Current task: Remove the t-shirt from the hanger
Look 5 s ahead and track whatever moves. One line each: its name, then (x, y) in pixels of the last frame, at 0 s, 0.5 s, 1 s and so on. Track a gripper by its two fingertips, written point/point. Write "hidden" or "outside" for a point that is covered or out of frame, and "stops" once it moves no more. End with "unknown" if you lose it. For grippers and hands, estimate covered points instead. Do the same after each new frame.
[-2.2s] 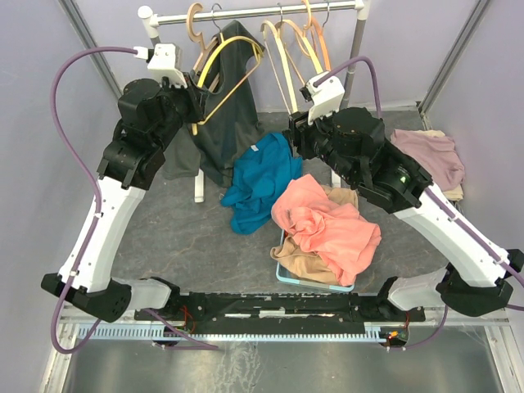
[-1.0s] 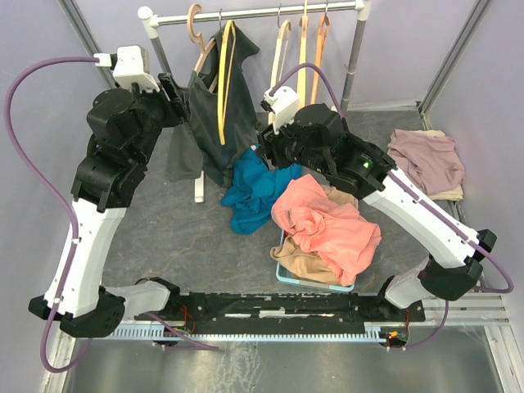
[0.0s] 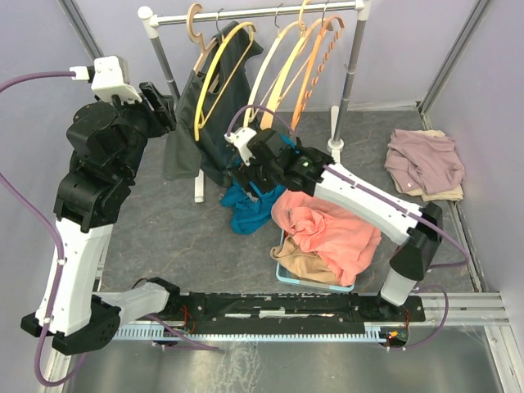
dark grey t-shirt: (215, 118) (215, 118) (214, 118) (215, 118) (215, 118) (219, 119) (222, 122) (225, 124) stops
teal garment: (261, 181) (261, 181) (261, 181) (261, 181) (262, 182) (260, 190) (253, 199) (244, 207) (236, 193) (257, 159) (284, 194)
cream hanger: (271, 69) (269, 67) (266, 70) (274, 70) (274, 70) (277, 70) (275, 70) (276, 70) (280, 70) stops
wide pale yellow hanger: (290, 67) (290, 65) (287, 65) (293, 66) (296, 67) (299, 68) (302, 68) stops
orange hanger: (316, 69) (314, 67) (312, 65) (313, 66) (315, 69) (317, 70) (324, 70) (330, 70) stops
robot's left gripper: (146, 102)/(171, 98) (150, 107)/(175, 103) (149, 107)/(174, 102) (155, 102)/(179, 97) (153, 101)/(177, 96) (142, 105)/(167, 100) (137, 113)/(163, 108) (142, 119)/(166, 114) (142, 119)/(166, 114) (142, 118)/(166, 113) (146, 115)/(170, 110)
robot's right gripper: (246, 192)/(266, 173) (245, 202)/(264, 181) (256, 192)/(276, 175) (255, 196)/(275, 181) (263, 194)/(265, 193) (262, 198)/(263, 197) (260, 181)/(261, 180) (249, 191)/(250, 190) (238, 171)/(239, 170) (276, 140)/(278, 138) (335, 161)/(337, 160)

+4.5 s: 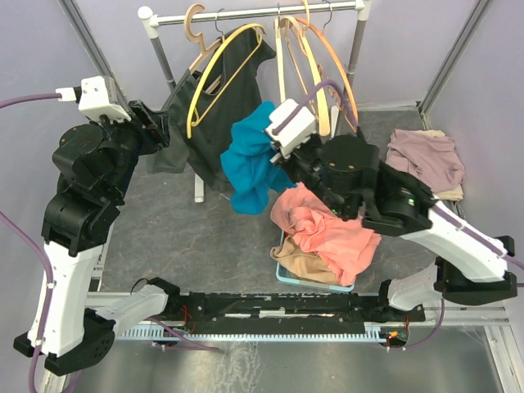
teal garment: (255, 157) (283, 192) (309, 225) (312, 231) stops
robot's left gripper: (142, 118)/(166, 113) (146, 115)/(170, 110) (148, 113)/(172, 109) (150, 114)/(173, 110) (156, 106)/(179, 102) (156, 104)/(179, 100) (156, 97)/(182, 92) (161, 70)/(194, 63) (158, 79)/(190, 73) (160, 75)/(190, 69) (175, 77)/(200, 72)
robot's right gripper: (277, 140)/(279, 138) (335, 162)/(337, 160) (332, 204)/(334, 203) (331, 230)/(332, 230) (326, 237)/(329, 236) (319, 219)/(341, 212) (316, 197)/(342, 184) (289, 162)/(320, 141) (302, 158)/(334, 137) (320, 159)/(352, 139) (324, 161)/(357, 140)

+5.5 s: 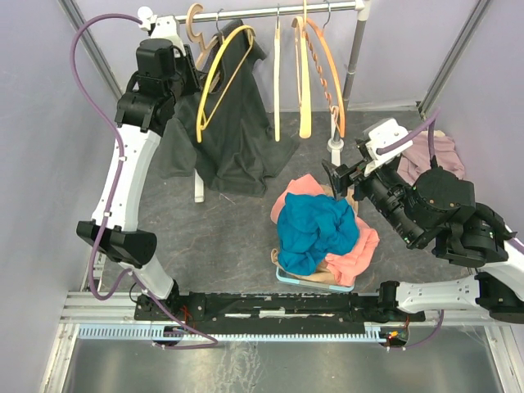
dark grey t-shirt: (226, 124) (225, 125) (221, 118) (213, 131) (200, 155) (197, 177) (199, 188) (199, 188) (199, 189) (200, 187) (202, 183)
beige wooden hanger: (211, 62) (200, 58) (192, 51) (188, 66) (178, 92) (182, 122) (190, 136) (189, 137) (188, 137) (191, 136) (196, 134)
bright yellow hanger: (221, 73) (222, 71) (225, 72) (226, 73) (228, 73) (228, 73) (234, 73) (230, 66) stops
robot's left gripper: (187, 76)/(198, 74) (189, 74)/(192, 73) (183, 63)/(187, 63) (178, 83)/(181, 83) (161, 113)/(164, 113) (166, 147)/(170, 147) (177, 155)/(180, 156) (175, 156)/(178, 157) (175, 157)/(178, 158) (178, 154)/(181, 154) (182, 148)/(185, 149)
robot's right gripper: (324, 160)/(357, 140) (320, 161)/(353, 140) (306, 159)/(338, 138) (276, 151)/(308, 129) (232, 151)/(260, 129) (215, 131)/(240, 112) (202, 120)/(222, 107) (208, 117)/(224, 107) (216, 113)/(218, 112) (208, 124)/(208, 124) (195, 138)/(200, 133)

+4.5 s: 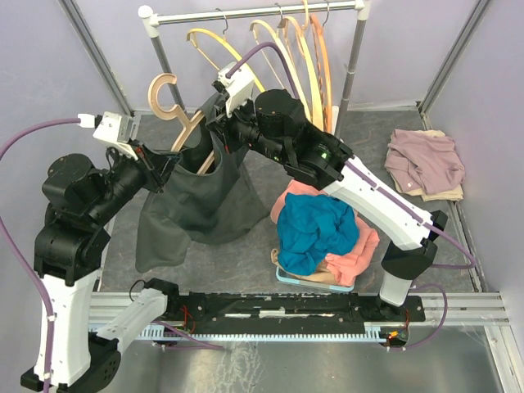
dark grey t-shirt: (201, 187) (202, 183) (204, 181) (205, 180) (206, 180) (206, 179) (206, 179) (210, 179) (214, 180) (216, 180) (218, 179)
beige wooden hanger: (192, 136) (197, 134) (204, 133) (206, 133) (208, 132) (209, 132) (209, 130) (212, 129) (216, 128) (217, 126) (220, 124)
bright yellow hanger: (232, 67) (232, 67) (232, 65) (232, 65) (234, 65) (237, 65) (239, 66) (242, 65) (243, 65) (245, 65) (248, 65)
wide pale yellow hanger: (305, 68) (307, 67) (308, 67) (311, 66) (313, 66) (314, 66) stops
orange hanger: (322, 70) (325, 70) (326, 69) (329, 69) (331, 69) stops
robot's left gripper: (179, 153)/(182, 154) (182, 148)/(185, 149) (191, 152)/(193, 152) (192, 153)/(194, 153) (194, 151)/(197, 152) (193, 151)/(196, 152) (186, 151)/(198, 155) (170, 167)/(184, 171) (159, 183)/(174, 185) (153, 194)/(168, 195) (154, 207)/(166, 207)
robot's right gripper: (207, 125)/(207, 125) (195, 138)/(200, 132) (200, 124)/(211, 112) (193, 118)/(206, 106) (191, 123)/(202, 111) (193, 119)/(198, 114) (196, 115)/(201, 110) (198, 110)/(204, 105) (202, 107)/(208, 102) (205, 104)/(210, 99) (209, 101)/(215, 96)

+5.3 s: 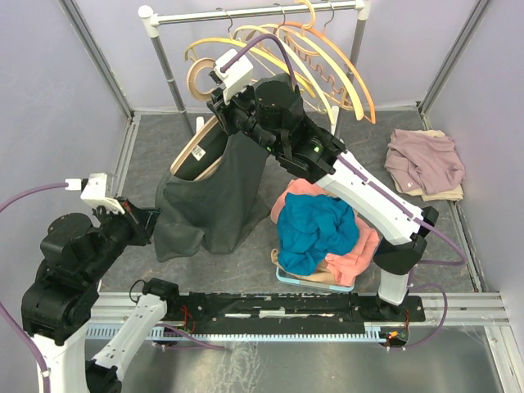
dark grey t-shirt: (218, 179) (217, 179) (217, 180) (218, 180) (222, 179) (234, 172) (244, 167) (243, 166) (242, 166) (241, 165) (236, 166)
beige wooden hanger: (221, 124) (220, 125) (219, 127) (218, 128) (217, 129) (218, 129) (219, 129) (218, 131) (218, 133) (217, 134) (202, 138)
bright yellow hanger: (249, 65) (249, 65) (250, 65) (250, 65) (249, 65) (249, 64) (249, 63) (248, 63) (247, 64) (245, 64) (236, 65)
robot's left gripper: (160, 210)/(160, 210) (155, 218)/(155, 218) (151, 226)/(151, 226) (151, 233)/(151, 233) (155, 235)/(155, 235) (149, 221)/(165, 218) (150, 191)/(171, 192) (166, 181)/(182, 184) (178, 182)/(184, 184) (183, 184)/(185, 185) (177, 187)/(179, 188)
robot's right gripper: (210, 101)/(216, 96) (211, 100)/(217, 96) (212, 100)/(217, 95) (212, 99)/(217, 94) (211, 99)/(217, 94) (214, 95)/(219, 90) (214, 102)/(220, 98) (211, 105)/(216, 100) (206, 109)/(211, 104) (205, 110)/(210, 104) (201, 111)/(210, 102)

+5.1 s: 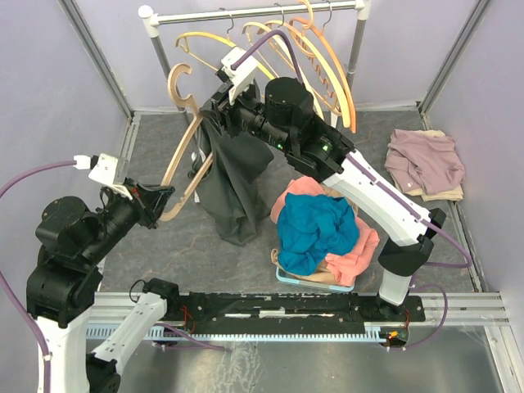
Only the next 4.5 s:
dark grey t-shirt: (234, 166) (226, 166) (224, 166) (225, 168) (226, 170) (228, 172) (234, 174) (235, 177) (236, 181) (240, 186)
beige wooden hanger: (196, 140) (182, 141) (177, 142) (172, 150) (166, 157) (160, 165) (148, 172) (157, 156) (167, 138) (175, 109)
robot's left gripper: (172, 187)/(173, 187) (162, 186)/(164, 186) (157, 187)/(159, 187) (155, 190)/(157, 190) (145, 203)/(147, 203) (135, 216)/(137, 216) (121, 225)/(123, 225) (125, 219)/(127, 219) (145, 184)/(147, 184) (158, 144)/(160, 144)
robot's right gripper: (200, 110)/(211, 99) (202, 113)/(215, 100) (196, 130)/(209, 117) (193, 130)/(195, 128) (207, 115)/(207, 115) (217, 104)/(217, 104) (227, 97)/(227, 97) (226, 106)/(226, 106) (227, 114)/(227, 114) (244, 126)/(244, 126)

